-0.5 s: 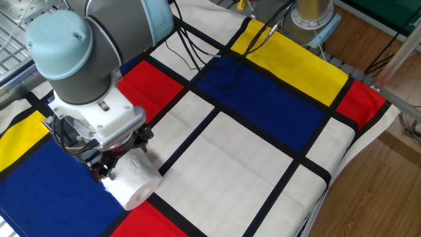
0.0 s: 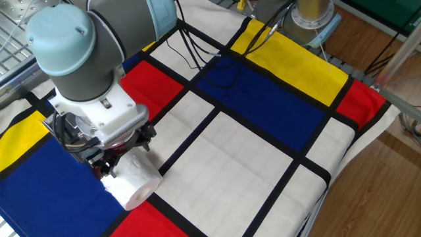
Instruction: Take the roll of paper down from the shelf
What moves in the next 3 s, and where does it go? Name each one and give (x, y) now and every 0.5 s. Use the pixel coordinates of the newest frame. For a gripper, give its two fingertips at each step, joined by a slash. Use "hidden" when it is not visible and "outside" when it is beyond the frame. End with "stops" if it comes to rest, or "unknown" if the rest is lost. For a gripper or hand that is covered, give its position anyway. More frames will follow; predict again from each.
robot gripper: (114, 176)/(148, 150) (114, 173)/(145, 150) (114, 169)/(142, 150) (113, 165)/(139, 148) (110, 158)/(136, 142) (109, 157)/(135, 142) (105, 145)/(127, 134)

